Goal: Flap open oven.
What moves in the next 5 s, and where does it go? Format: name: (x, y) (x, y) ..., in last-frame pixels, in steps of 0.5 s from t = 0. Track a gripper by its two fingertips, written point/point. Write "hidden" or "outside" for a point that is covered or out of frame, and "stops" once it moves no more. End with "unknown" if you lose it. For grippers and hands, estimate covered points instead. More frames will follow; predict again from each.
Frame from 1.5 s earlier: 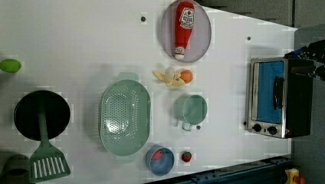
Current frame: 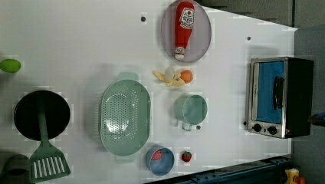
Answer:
blue oven door with black handle: (269, 93) (269, 93) (269, 93) (269, 93) (269, 93) (269, 92) (264, 92) (246, 92) (241, 91) stops
robot gripper: (309, 120)/(310, 117) (304, 108)/(305, 106) (298, 96)/(300, 94) (283, 96)/(286, 94) (277, 95)/(279, 93) (275, 94)/(277, 92) (264, 91)/(267, 89) (237, 92)/(240, 90) (234, 93)/(236, 90) (231, 88)/(234, 86) (227, 74)/(229, 71)

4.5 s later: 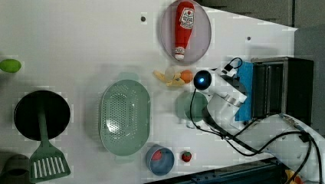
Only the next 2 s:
robot gripper: (232, 89)/(234, 86) (227, 75)/(230, 71) (237, 68)/(238, 62) (265, 76)/(265, 70) (273, 82)/(274, 78)

